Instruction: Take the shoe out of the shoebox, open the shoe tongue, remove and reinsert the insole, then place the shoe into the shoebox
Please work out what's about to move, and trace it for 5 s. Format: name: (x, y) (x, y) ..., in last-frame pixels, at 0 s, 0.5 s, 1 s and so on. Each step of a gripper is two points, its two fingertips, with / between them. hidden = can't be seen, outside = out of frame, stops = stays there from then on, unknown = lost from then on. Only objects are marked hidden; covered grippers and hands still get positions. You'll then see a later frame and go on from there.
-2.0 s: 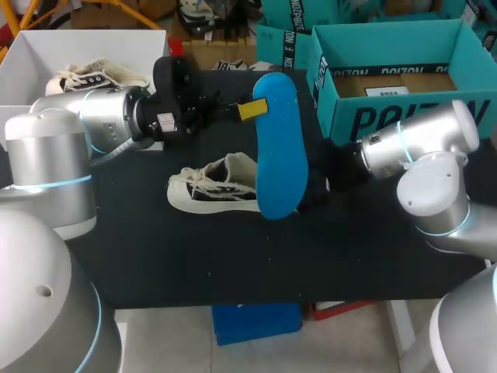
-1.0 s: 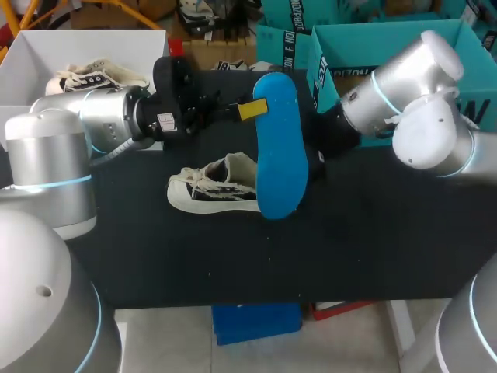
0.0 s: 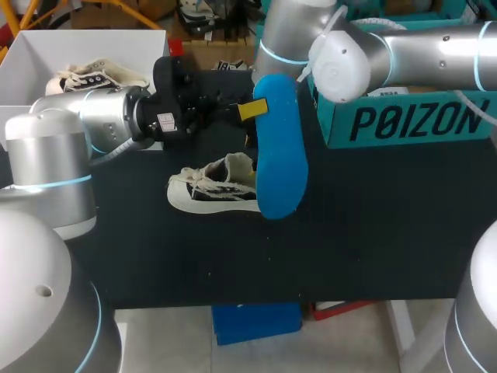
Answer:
black and white canvas shoe: (225, 186) (225, 186) (225, 186) (225, 186) (225, 186) (232, 173) (241, 156) (250, 138) (263, 146) (261, 157) (258, 172)
robot's right gripper: (254, 177)/(250, 151) (247, 182)/(243, 157) (245, 189)/(243, 165) (247, 185)/(247, 176) (248, 180)/(248, 179) (249, 173)/(249, 172) (267, 149)/(268, 148) (271, 133)/(272, 132) (280, 144)/(280, 144) (277, 159)/(277, 159) (276, 174)/(277, 174)

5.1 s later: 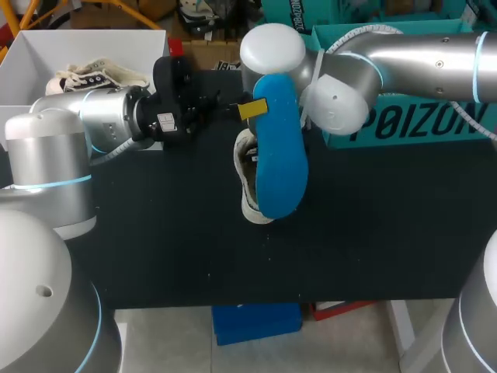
blue and white insole: (280, 148) (280, 148) (280, 148) (280, 148) (280, 148) (280, 148) (280, 148) (280, 148) (280, 147) (279, 144) (270, 133)
robot's left gripper: (269, 98)/(268, 99) (269, 98)/(268, 99) (269, 98)/(268, 99) (269, 98)/(268, 99) (269, 98)/(268, 99) (269, 98)/(269, 99) (269, 98)/(269, 99) (269, 98)/(269, 99) (269, 98)/(268, 99) (273, 106)/(272, 107) (269, 124)/(268, 126)
robot's right gripper: (277, 179)/(277, 179) (277, 187)/(278, 187) (270, 173)/(300, 170) (280, 155)/(317, 157) (287, 133)/(319, 145) (293, 132)/(323, 145) (289, 126)/(319, 143) (298, 117)/(314, 142) (296, 120)/(300, 148) stops

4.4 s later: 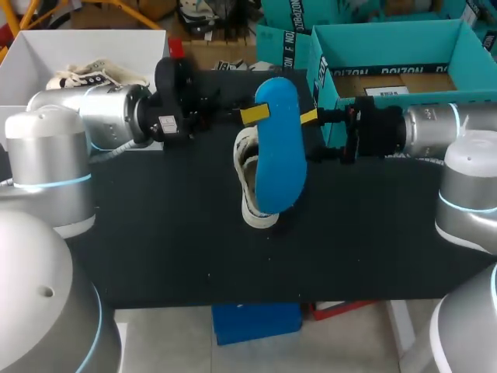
blue and white insole: (280, 147) (272, 135) (264, 123) (259, 109) (263, 107) (259, 123) (231, 148) (233, 164) (235, 164) (243, 183) (257, 167)
robot's left gripper: (271, 102)/(270, 103) (270, 120)/(270, 122) (262, 130)/(261, 132) (262, 114)/(260, 116) (268, 109)/(266, 111) (266, 153)/(265, 155) (236, 181)/(235, 182) (236, 195)/(235, 197) (238, 195)/(237, 196) (245, 218)/(244, 219) (259, 201)/(258, 201)

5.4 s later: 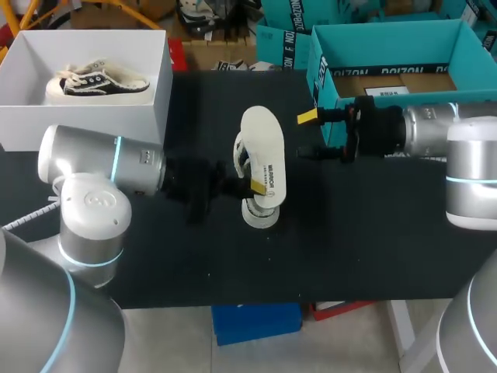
robot's left gripper: (267, 188)/(266, 189) (267, 187)/(266, 188) (267, 187)/(266, 188) (267, 187)/(266, 188) (267, 187)/(266, 188) (267, 184)/(264, 187) (262, 167)/(245, 190) (247, 140)/(218, 165) (253, 126)/(215, 147) (267, 117)/(225, 132) (272, 113)/(228, 126)
robot's right gripper: (297, 121)/(297, 150) (295, 124)/(298, 151) (281, 131)/(284, 155) (266, 131)/(269, 154) (265, 140)/(266, 149) (266, 144)/(266, 145) stops

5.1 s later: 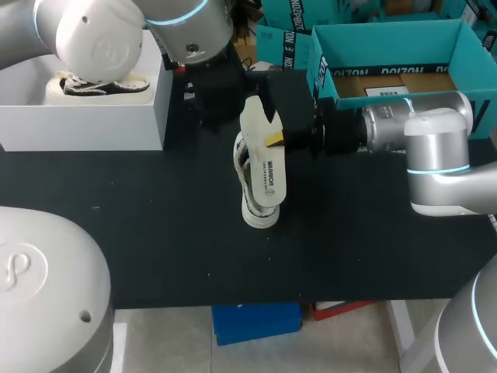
robot's left gripper: (272, 114)/(228, 126) (278, 110)/(232, 119) (292, 126)/(246, 135) (295, 141)/(250, 147) (293, 144)/(249, 148) (284, 116)/(241, 121) (281, 99)/(240, 103) (271, 79)/(231, 84) (275, 83)/(236, 88) (284, 106)/(242, 111) (293, 138)/(250, 143)

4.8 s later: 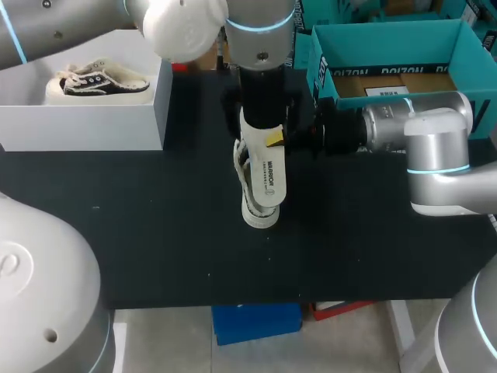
robot's left gripper: (288, 126)/(245, 131) (300, 150)/(256, 157) (295, 151)/(252, 164) (271, 136)/(233, 156) (256, 128)/(227, 154) (241, 126)/(221, 154) (238, 123)/(223, 152) (235, 122)/(226, 152) (236, 126)/(235, 154) (241, 128)/(238, 157) (244, 124)/(242, 152)

